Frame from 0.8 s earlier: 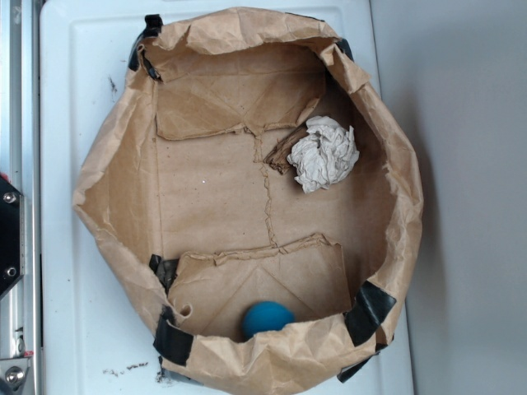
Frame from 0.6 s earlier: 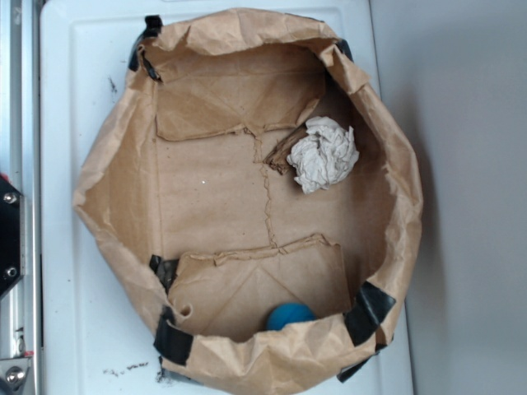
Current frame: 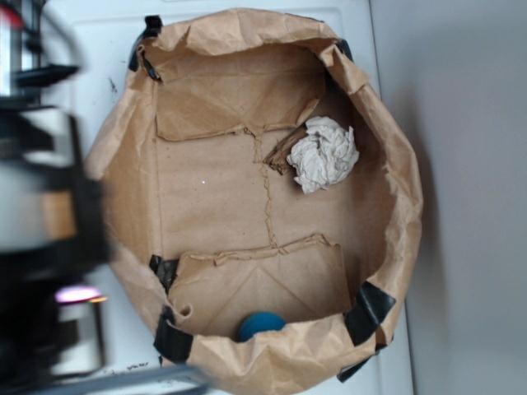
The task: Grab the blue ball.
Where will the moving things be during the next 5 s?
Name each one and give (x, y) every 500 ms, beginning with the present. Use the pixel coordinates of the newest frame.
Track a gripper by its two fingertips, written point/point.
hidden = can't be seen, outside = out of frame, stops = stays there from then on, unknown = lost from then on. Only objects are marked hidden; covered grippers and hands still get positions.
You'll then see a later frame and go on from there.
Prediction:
blue ball: (263, 336) (277, 313) hidden hidden (268, 314) (269, 316) (270, 315) (268, 320) (268, 325) (272, 327) (273, 327)
black robot gripper: (70, 317)/(66, 156) (198, 292)/(244, 154) (198, 290)/(248, 162) (202, 288)/(257, 171) (224, 251)/(301, 156) (242, 224)/(314, 143) (245, 240)/(321, 177) (236, 288)/(316, 239) (241, 319)/(319, 284) (252, 323)/(321, 296) (254, 325)/(317, 300)

